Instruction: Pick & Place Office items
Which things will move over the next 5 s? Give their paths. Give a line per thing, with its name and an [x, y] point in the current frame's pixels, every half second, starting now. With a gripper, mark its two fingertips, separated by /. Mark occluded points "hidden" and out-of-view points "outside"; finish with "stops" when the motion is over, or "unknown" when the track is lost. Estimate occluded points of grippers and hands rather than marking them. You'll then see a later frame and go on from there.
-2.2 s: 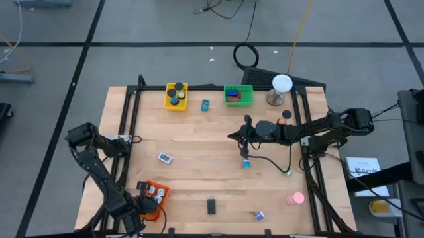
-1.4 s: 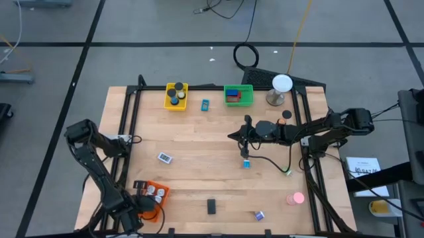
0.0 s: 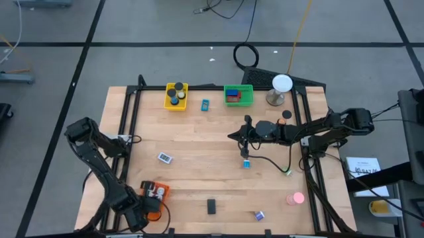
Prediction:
small white box: [165, 158] [165, 158] hidden hidden hidden [187, 150] [194, 143] [201, 139] [205, 136] [205, 134] [205, 132]
robot's left gripper: [151, 207]/[151, 207] [164, 186]/[164, 186] [167, 151]/[167, 156] [168, 151]/[166, 164] [171, 156]/[169, 165] [184, 148]/[183, 154] [192, 139]/[191, 146] [204, 135]/[203, 142] [207, 134]/[206, 141] [207, 132]/[206, 139] [207, 126]/[207, 137]
robot's right gripper: [228, 136]/[228, 136] [227, 138]/[227, 138] [227, 138]/[227, 138] [227, 138]/[227, 138] [227, 138]/[227, 138] [228, 138]/[228, 138] [223, 134]/[223, 132] [211, 143]/[213, 133] [204, 142]/[208, 129] [204, 140]/[207, 131] [204, 137]/[206, 130]

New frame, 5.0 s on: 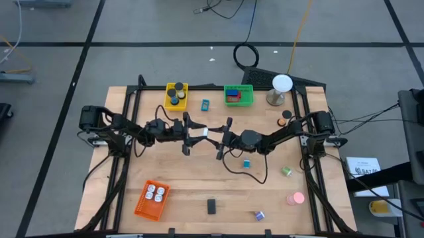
small white box: [205, 132] [224, 104] [235, 87] hidden hidden hidden [245, 96] stops
robot's left gripper: [207, 126]/[207, 137] [191, 116]/[193, 128] [184, 126]/[185, 128] [184, 127]/[185, 129] [185, 128]/[185, 130] [185, 129]/[185, 130] [185, 128]/[185, 130] [185, 128]/[185, 130] [185, 129]/[185, 131] [186, 140]/[186, 140] [186, 144]/[186, 144]
robot's right gripper: [204, 137]/[206, 130] [216, 115]/[219, 110] [235, 87]/[241, 85] [235, 83]/[241, 82] [239, 92]/[244, 91] [241, 94]/[247, 93] [241, 96]/[247, 95] [240, 96]/[248, 95] [238, 95]/[241, 94] [223, 124]/[223, 124] [245, 146]/[245, 146]

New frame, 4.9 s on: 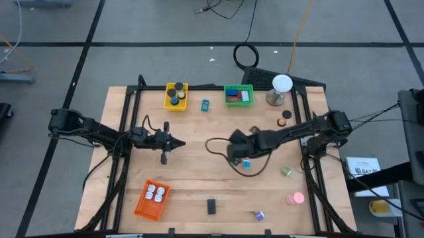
small blue bottle with white cap: [246, 163] hidden [247, 163] [247, 161] [248, 161] hidden hidden [217, 146] [215, 146] [213, 145] [196, 150]
robot's left gripper: [186, 144]/[186, 144] [186, 142]/[186, 142] [186, 142]/[186, 142] [186, 141]/[186, 142] [186, 141]/[186, 141] [186, 140]/[186, 141] [199, 146]/[200, 151] [212, 143]/[215, 153] [213, 142]/[216, 150] [215, 144]/[216, 149] [203, 144]/[204, 148]
robot's right gripper: [237, 143]/[237, 143] [248, 161]/[253, 158] [243, 169]/[253, 164] [251, 167]/[258, 163] [244, 166]/[253, 161] [246, 163]/[250, 160] [225, 152]/[227, 147] [217, 149]/[219, 143] [214, 148]/[216, 143] stops

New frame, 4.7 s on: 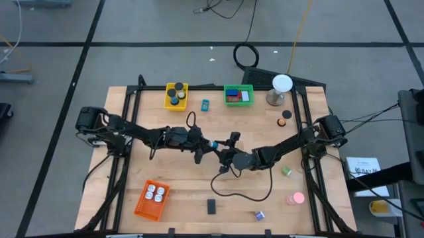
small blue bottle with white cap: [213, 144] [185, 155] [159, 176] hidden hidden hidden hidden hidden hidden hidden hidden
robot's left gripper: [214, 144]/[216, 148] [187, 153]/[187, 159] [162, 173]/[160, 180] [148, 191]/[146, 198] [143, 204]/[141, 211] [143, 205]/[141, 212] [145, 202]/[143, 209] stops
robot's right gripper: [213, 148]/[215, 141] [216, 153]/[218, 146] [220, 151]/[220, 150] [220, 156]/[220, 156] stops

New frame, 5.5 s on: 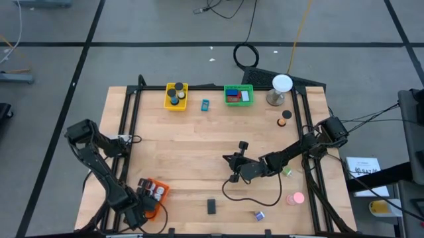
robot's left gripper: [146, 198]/[143, 206] [144, 200]/[141, 208] [142, 192]/[139, 201] [135, 195]/[134, 201] [141, 197]/[139, 202] [176, 195]/[173, 199] [194, 156]/[193, 160] [198, 153]/[197, 157] [199, 154]/[198, 158] [199, 154]/[198, 158] [196, 147]/[196, 151]
robot's right gripper: [223, 156]/[223, 156] [223, 156]/[223, 156] [223, 156]/[223, 156] [223, 156]/[223, 156] [222, 158]/[222, 158] [223, 161]/[223, 160] [246, 137]/[246, 137] [276, 118]/[281, 116] [281, 116]/[292, 113] [278, 118]/[288, 115] [273, 117]/[280, 115]

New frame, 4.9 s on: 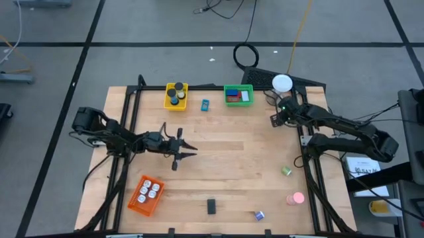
orange spool with black ends: hidden [248, 122] [218, 122] [207, 123] [207, 124] [207, 124] [207, 124] [207, 124] [207, 124] [207, 124] hidden
robot's left gripper: [198, 150]/[197, 155] [191, 137]/[191, 141] [191, 136]/[191, 140] [191, 136]/[191, 140] [191, 136]/[191, 140] [191, 135]/[191, 138] [191, 131]/[191, 134] [196, 128]/[196, 129] [196, 116]/[199, 121] [205, 112]/[211, 124] [205, 113]/[211, 126]
robot's right gripper: [277, 116]/[284, 114] [246, 120]/[252, 116] [213, 119]/[217, 113] [205, 119]/[209, 113] [202, 125]/[205, 118] [201, 123]/[205, 114] [213, 119]/[215, 114] [231, 122]/[232, 121] stops

